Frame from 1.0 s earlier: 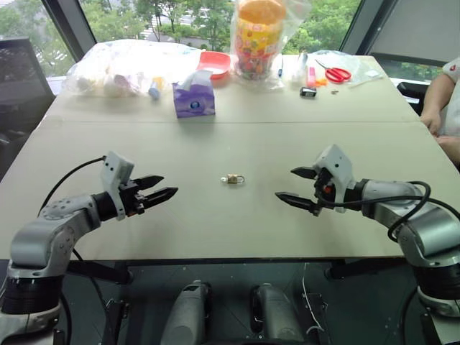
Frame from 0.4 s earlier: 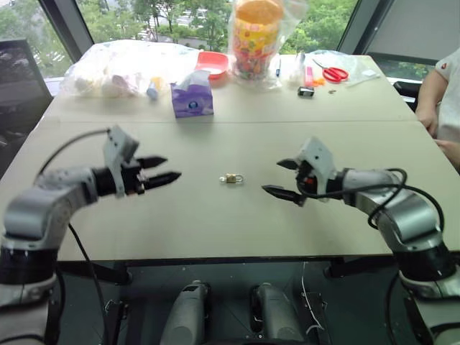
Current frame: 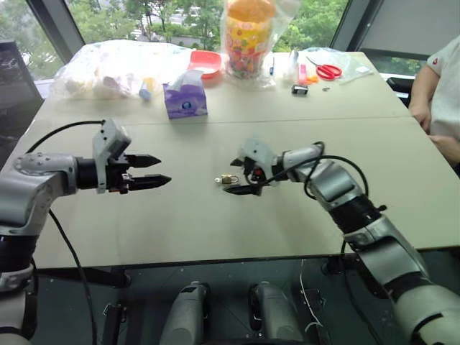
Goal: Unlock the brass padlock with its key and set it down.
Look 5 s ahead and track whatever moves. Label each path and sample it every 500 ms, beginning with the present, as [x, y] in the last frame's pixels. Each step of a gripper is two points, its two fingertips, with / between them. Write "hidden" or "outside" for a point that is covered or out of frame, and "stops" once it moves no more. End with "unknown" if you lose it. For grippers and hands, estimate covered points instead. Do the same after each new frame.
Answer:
brass padlock: [229, 179] [230, 178] [229, 177] [225, 137] [226, 133] [229, 138] [232, 143] [229, 141] [227, 140] [223, 137] [227, 137]
small silver key: [218, 180] [220, 179] [218, 178] [213, 136] [213, 132] [215, 137] [218, 143] hidden hidden hidden hidden
left gripper: [172, 178]/[162, 161] [175, 196]/[164, 180] [181, 187]/[171, 172] [206, 148]/[200, 141] [211, 134]/[208, 132] [216, 140]/[213, 137] [220, 145]/[218, 142] [223, 150]/[219, 144] [225, 145]/[221, 139] [224, 138]/[219, 133] [228, 138]/[223, 132]
right gripper: [223, 190]/[230, 165] [223, 192]/[227, 170] [221, 183]/[225, 172] [217, 142]/[218, 130] [216, 138]/[218, 127] [219, 143]/[221, 131] [222, 148]/[224, 136] [218, 149]/[221, 132] [218, 151]/[223, 127] [223, 156]/[231, 116] [233, 131]/[257, 101]

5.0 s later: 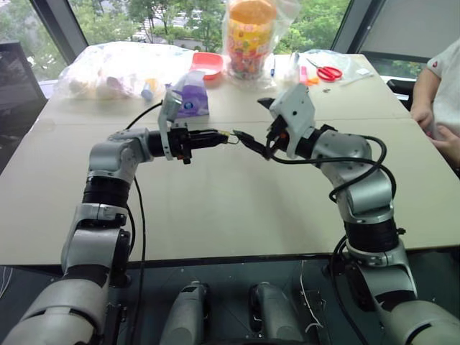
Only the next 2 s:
brass padlock: [227, 137] [225, 144] [227, 147] [256, 170] [252, 175]
left gripper: [228, 138]/[223, 132] [227, 143]/[222, 137] [229, 145]/[224, 139] [259, 167]/[258, 164] [259, 175]/[247, 167]
right gripper: [233, 131]/[257, 101] [230, 143]/[251, 113] [246, 157]/[264, 127] [270, 194]/[285, 166] [269, 195]/[287, 170]

